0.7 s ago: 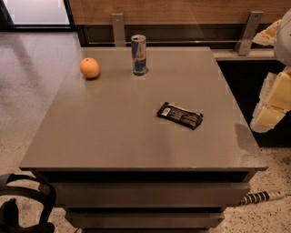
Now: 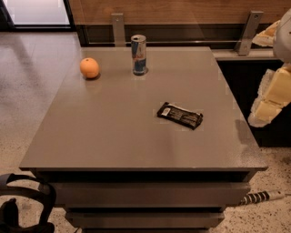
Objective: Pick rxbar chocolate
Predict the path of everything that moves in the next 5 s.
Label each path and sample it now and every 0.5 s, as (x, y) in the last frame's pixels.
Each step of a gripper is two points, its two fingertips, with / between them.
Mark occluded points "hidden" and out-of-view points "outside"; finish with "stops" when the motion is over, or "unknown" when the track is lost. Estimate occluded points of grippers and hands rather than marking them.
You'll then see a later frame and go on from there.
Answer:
robot gripper: (253, 41)/(252, 123) (246, 53)/(239, 127) (239, 65)/(226, 131) (226, 76)/(211, 133) (216, 81)/(201, 134) (207, 84)/(192, 135) (196, 89)/(181, 138) (192, 91)/(176, 139) (191, 95)/(175, 141) (187, 98)/(173, 136) (182, 103)/(173, 127)

